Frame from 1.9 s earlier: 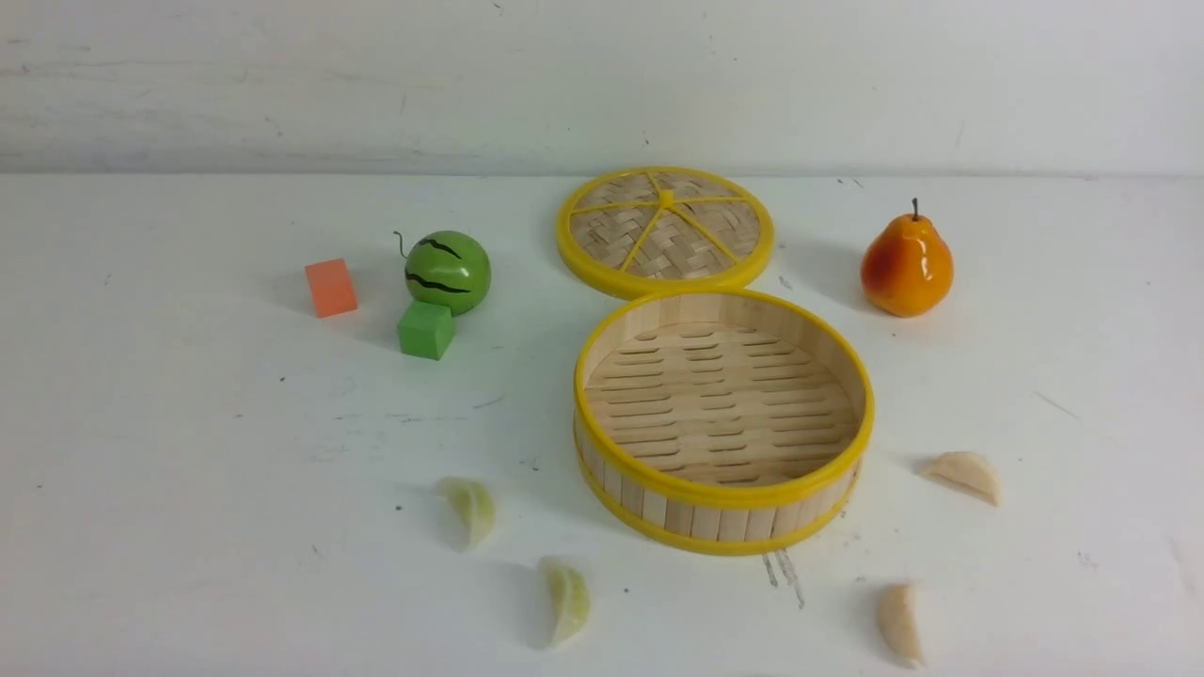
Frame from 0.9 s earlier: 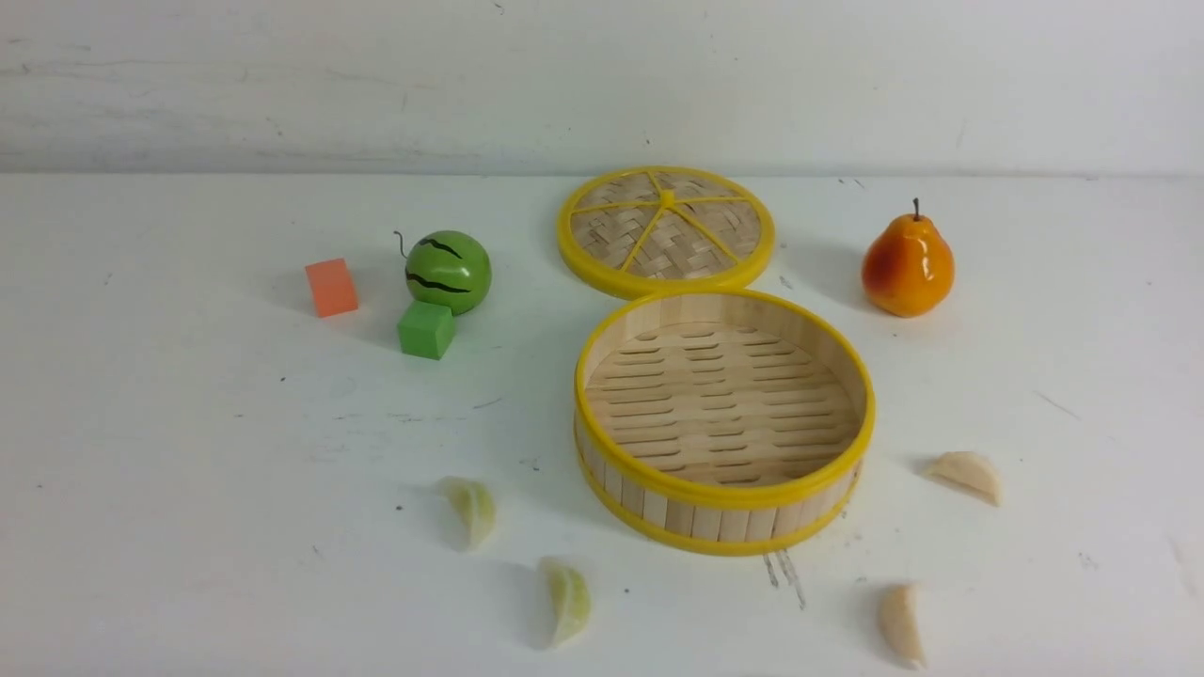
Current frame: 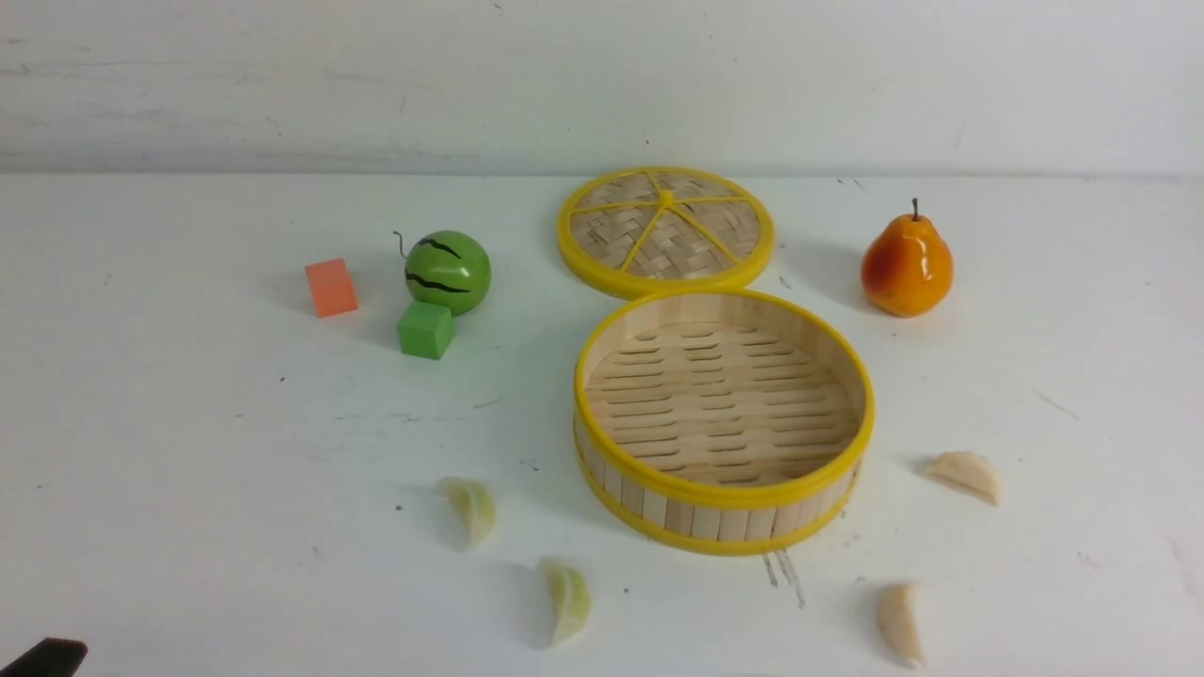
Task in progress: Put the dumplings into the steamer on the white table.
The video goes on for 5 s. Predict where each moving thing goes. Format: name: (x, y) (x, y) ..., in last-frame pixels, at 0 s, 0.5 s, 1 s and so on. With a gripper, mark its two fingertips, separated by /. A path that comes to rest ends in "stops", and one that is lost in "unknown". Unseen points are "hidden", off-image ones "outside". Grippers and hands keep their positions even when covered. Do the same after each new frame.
green dumpling: (468, 510) (468, 510) (468, 510) (468, 510) (468, 510) (515, 434) (573, 339) (629, 298) (681, 338) (733, 378) (743, 385)
robot's left gripper: outside/(74, 662) (76, 650)/(72, 620) (9, 630)/(9, 630) (191, 569)/(191, 569) (402, 454)/(472, 464) (438, 505)/(516, 504) (466, 466)/(496, 469) (702, 280)/(736, 285) (757, 373)/(785, 377) (699, 338)/(772, 351) (561, 230)/(655, 256)
robot's right gripper: outside outside outside (1009, 587)/(1010, 587) (1019, 621)/(1020, 620) (1018, 619)/(1020, 616) (1018, 619)/(1021, 616) (1113, 598)/(1118, 592) outside outside outside

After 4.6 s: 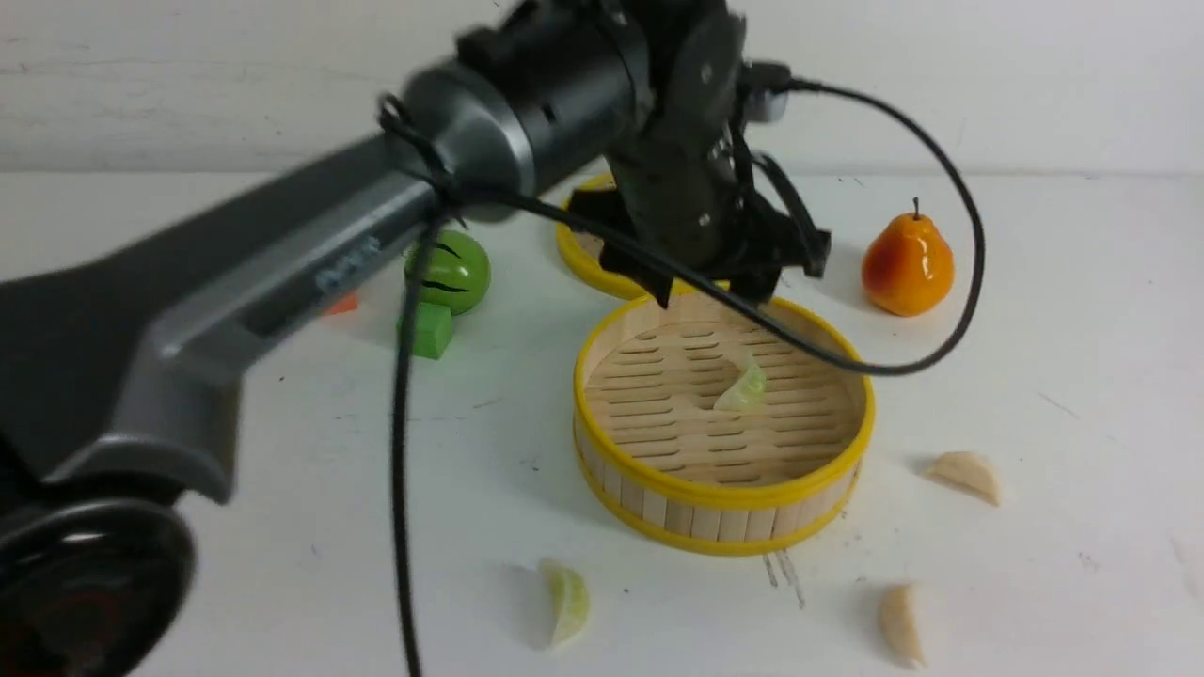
green dumpling: (566, 600) (566, 600) (566, 600) (562, 603) (592, 540) (680, 372) (675, 374) (683, 390) stops
robot's left gripper: (676, 288)/(756, 304) (501, 294)/(596, 322) (516, 571)/(602, 585) (547, 604)/(620, 620) (557, 567)/(590, 574) (702, 295)/(736, 301) (682, 372)/(710, 374) (650, 294)/(712, 304) (560, 142)/(560, 142) (302, 530)/(302, 530) (254, 624)/(254, 624)
robot's right gripper: outside outside outside outside outside outside outside outside (978, 587)/(979, 586) outside/(828, 637) outside/(749, 670)

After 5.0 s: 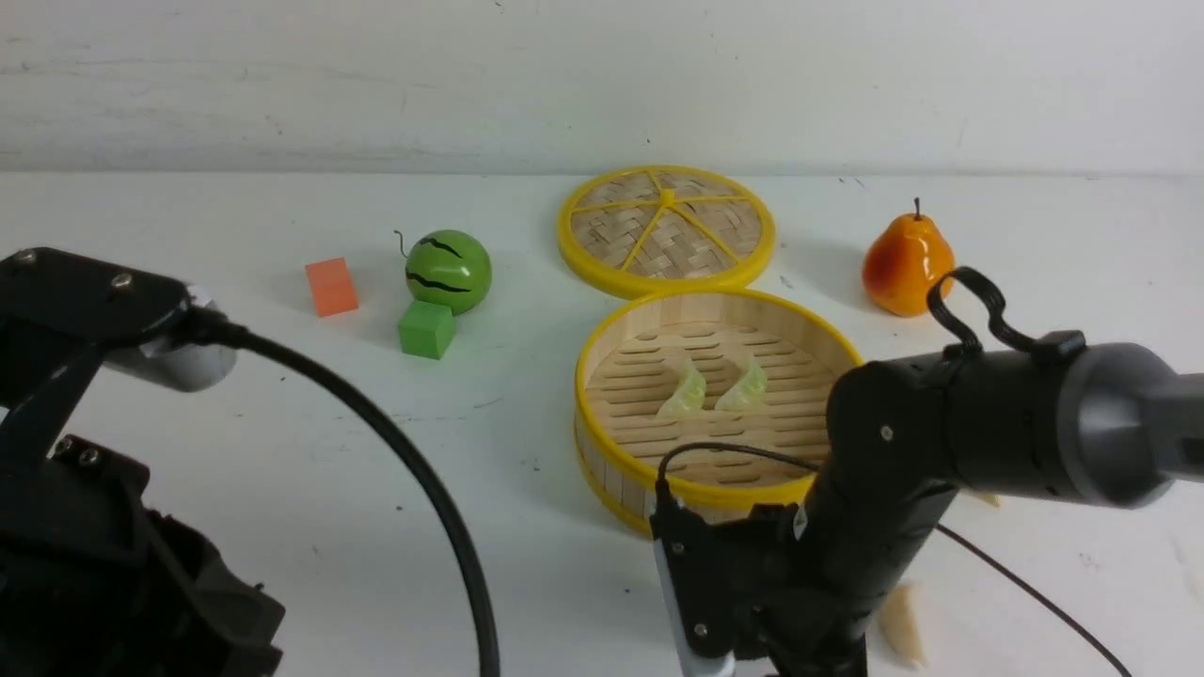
green dumpling: hidden (707, 585) (664, 385) (655, 392) stops
beige dumpling: (901, 622) (901, 622) (901, 622) (901, 622) (901, 622) (901, 622) (901, 622) (918, 624) (801, 486) (736, 436) (705, 446)
robot's left gripper: (254, 624)/(254, 624) (180, 633)/(181, 633) outside outside outside outside outside outside outside stops
robot's right gripper: outside/(749, 670) (730, 627)/(730, 593) (638, 372)/(665, 358) (634, 366)/(668, 359) (680, 370)/(741, 345) (874, 560)/(942, 523) (876, 597)/(946, 588) (890, 618)/(920, 613) (765, 385)/(794, 381) (699, 445)/(730, 444) (791, 414)/(864, 388)

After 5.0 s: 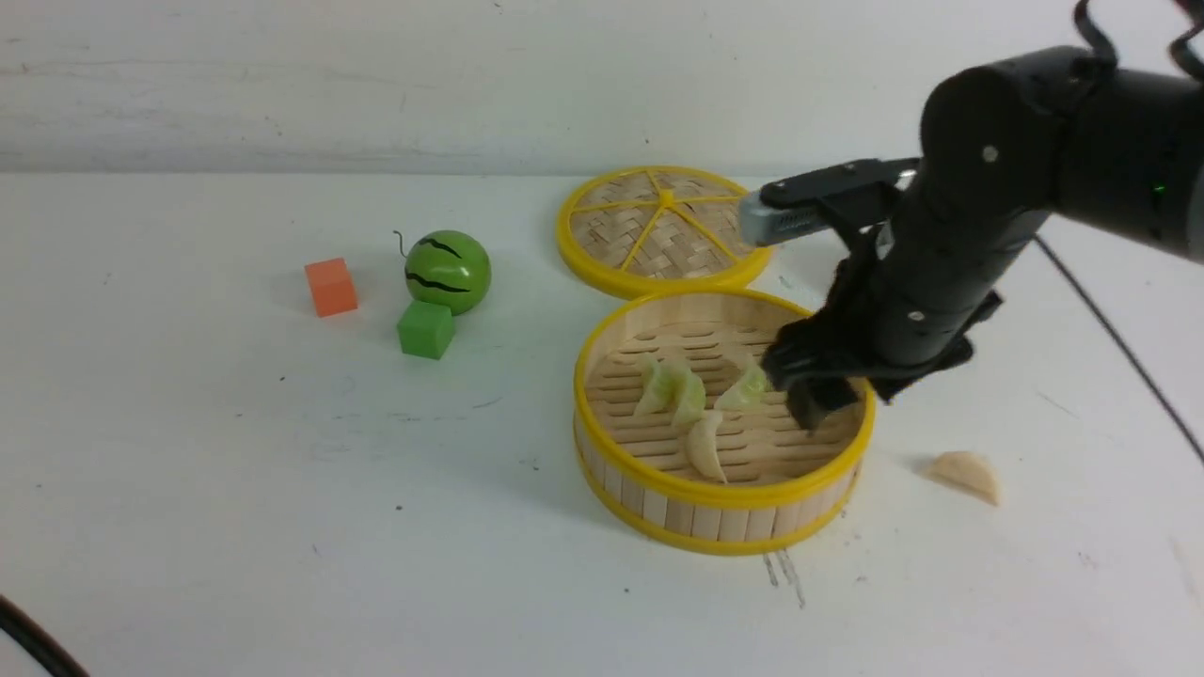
beige dumpling: (965, 476) (968, 478) (971, 480) (861, 427) (769, 428) (752, 447) stops
robot's right gripper: (791, 414)/(864, 388) (972, 492)/(1032, 462) (942, 487)/(983, 459) (926, 450)/(955, 436) (739, 433)/(769, 422) (733, 435)/(784, 422) (908, 245)/(909, 245) (1116, 322)/(1117, 322) (1153, 418)/(1155, 417) (1151, 419)/(1155, 417) outside

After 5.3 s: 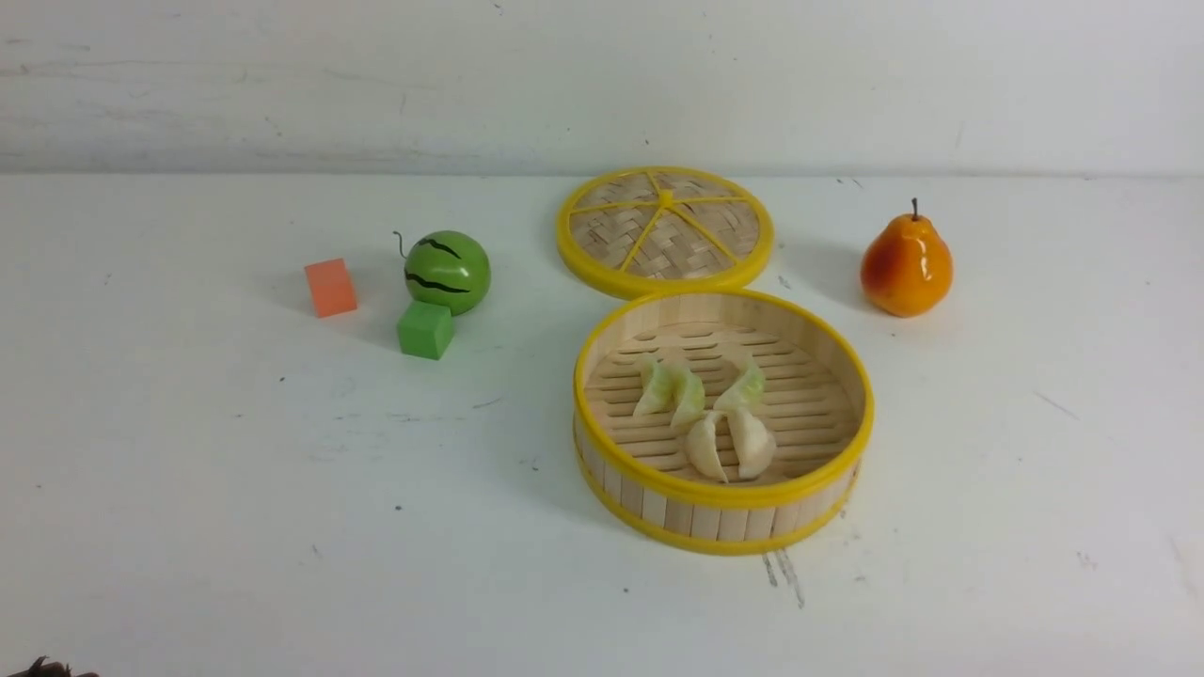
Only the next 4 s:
robot's left gripper: outside outside outside outside (49, 611)/(49, 611) outside outside stops

